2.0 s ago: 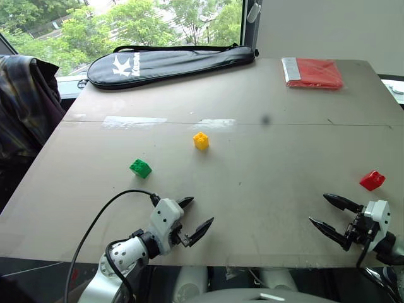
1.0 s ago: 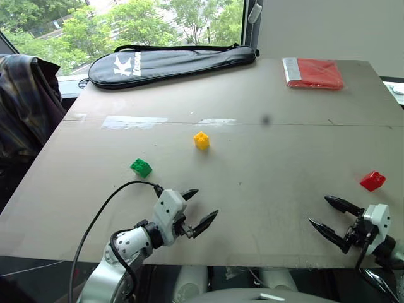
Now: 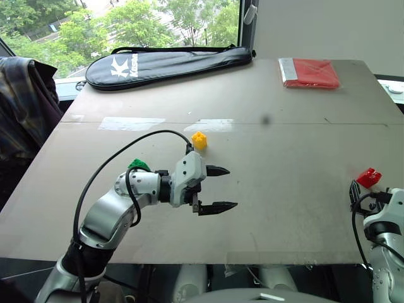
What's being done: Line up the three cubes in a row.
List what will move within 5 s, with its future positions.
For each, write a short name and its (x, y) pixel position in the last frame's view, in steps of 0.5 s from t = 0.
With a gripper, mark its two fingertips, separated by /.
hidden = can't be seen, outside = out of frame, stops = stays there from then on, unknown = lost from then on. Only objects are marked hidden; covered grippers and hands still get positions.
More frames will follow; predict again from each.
red cube: (369, 178) (366, 174) (319, 172) (289, 176) (285, 178) stops
left gripper: (230, 172)/(238, 203) (234, 170)/(242, 203) (230, 174)/(239, 206) (224, 176)/(233, 207) (221, 177)/(229, 209) (220, 179)/(228, 210) (184, 156)/(207, 172) (136, 156)/(167, 163) (111, 159)/(142, 168) (116, 163)/(142, 171) (124, 162)/(144, 167)
right gripper: (383, 188)/(353, 180) (377, 175)/(357, 171) (328, 165)/(314, 169) (297, 169)/(284, 174) (295, 172)/(278, 177) (301, 174)/(275, 181) (304, 160)/(285, 180) (302, 163)/(287, 190) (299, 169)/(288, 200) (297, 177)/(289, 213) (297, 176)/(289, 212)

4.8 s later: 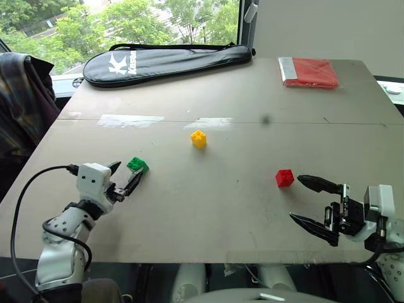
green cube: (138, 167) (139, 166) (173, 168) (234, 173) (254, 176) (257, 179) stops
yellow cube: (198, 139) (198, 139) (199, 139) (201, 138) (201, 138) (201, 138) (201, 138) (201, 138) (201, 138) (202, 139) (205, 150)
left gripper: (121, 162)/(143, 168) (129, 162)/(146, 166) (168, 163)/(179, 171) (233, 165)/(239, 180) (255, 167)/(259, 182) (257, 169)/(261, 187) (245, 159)/(250, 184) (204, 140)/(218, 158) (188, 133)/(206, 147) (197, 132)/(211, 142) (205, 141)/(215, 150)
right gripper: (297, 177)/(289, 213) (297, 174)/(289, 210) (300, 173)/(291, 208) (311, 176)/(299, 210) (323, 181)/(308, 213) (323, 182)/(308, 213) (322, 181)/(306, 212) (317, 169)/(302, 200) stops

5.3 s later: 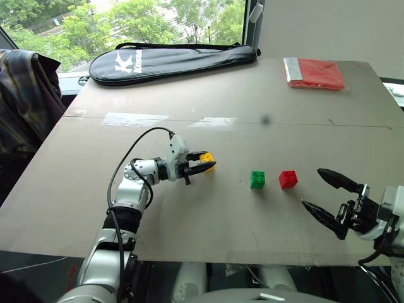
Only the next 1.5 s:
yellow cube: (207, 162) (222, 177) (225, 178) (221, 179)
left gripper: (210, 152)/(217, 162) (229, 169)/(230, 182) (232, 168)/(232, 188) (202, 172)/(204, 198)

